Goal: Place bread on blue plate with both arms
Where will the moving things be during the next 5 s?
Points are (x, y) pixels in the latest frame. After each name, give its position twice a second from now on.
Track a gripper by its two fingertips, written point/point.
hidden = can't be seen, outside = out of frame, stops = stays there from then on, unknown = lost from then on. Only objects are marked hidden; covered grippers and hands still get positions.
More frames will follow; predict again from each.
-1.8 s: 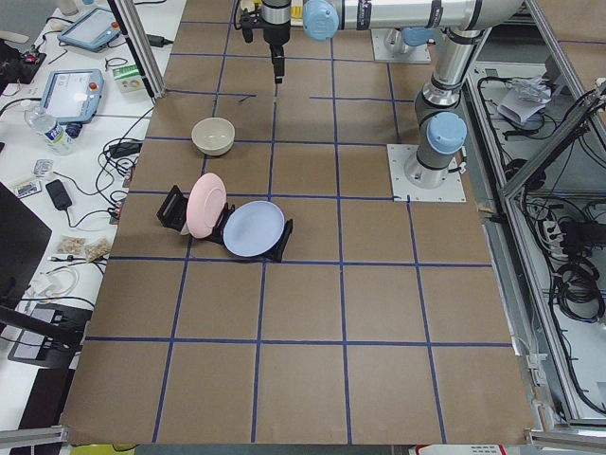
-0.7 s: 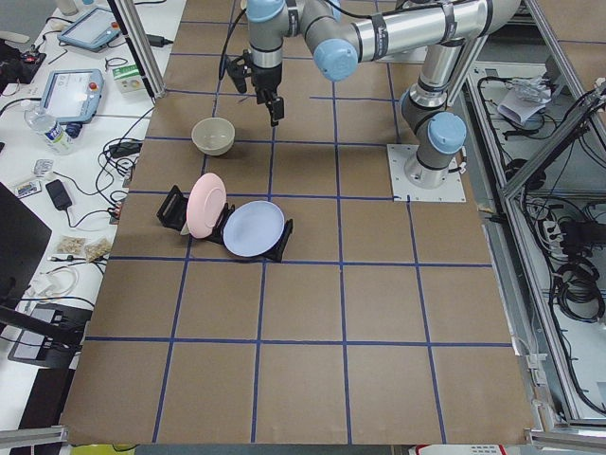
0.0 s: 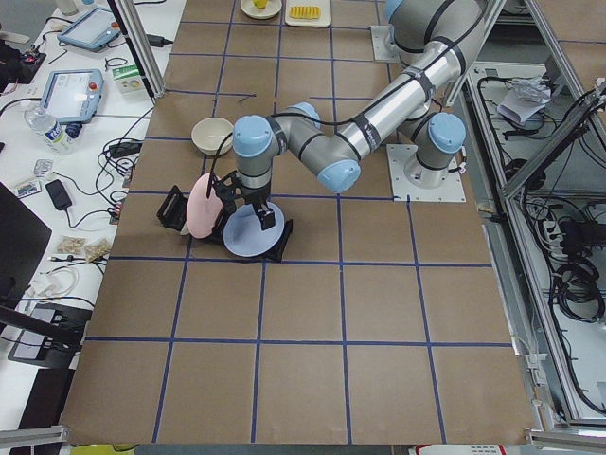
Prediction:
blue plate: (254, 228) (254, 228) (254, 228) (258, 220) (264, 210) (261, 157) (257, 100) (259, 86) (265, 89) (270, 92) (270, 92)
right gripper: (265, 229)/(272, 226) (269, 243)/(274, 239) (272, 256)/(277, 252) (277, 248)/(281, 244) (282, 234)/(285, 231) (274, 180)/(276, 177) (265, 121)/(266, 119) (263, 105)/(264, 102) (265, 106)/(265, 103) (266, 107)/(266, 104) (268, 94)/(268, 91)

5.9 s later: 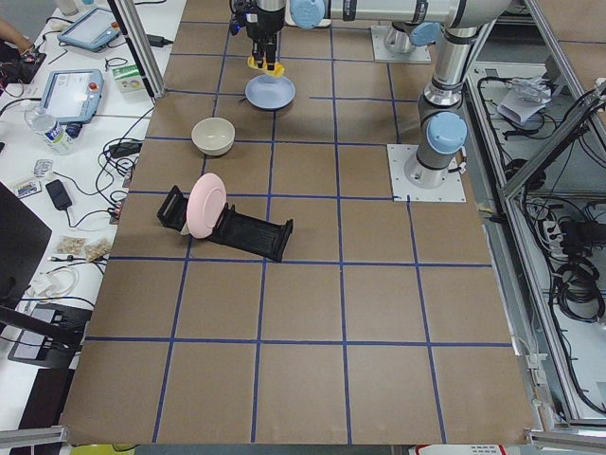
yellow ridged bread: (266, 66) (271, 82) stops
left gripper: (259, 67)/(261, 62) (263, 83)/(266, 77) (260, 74)/(263, 68) (256, 62)/(259, 57) (254, 55)/(258, 50) outside outside outside outside outside outside

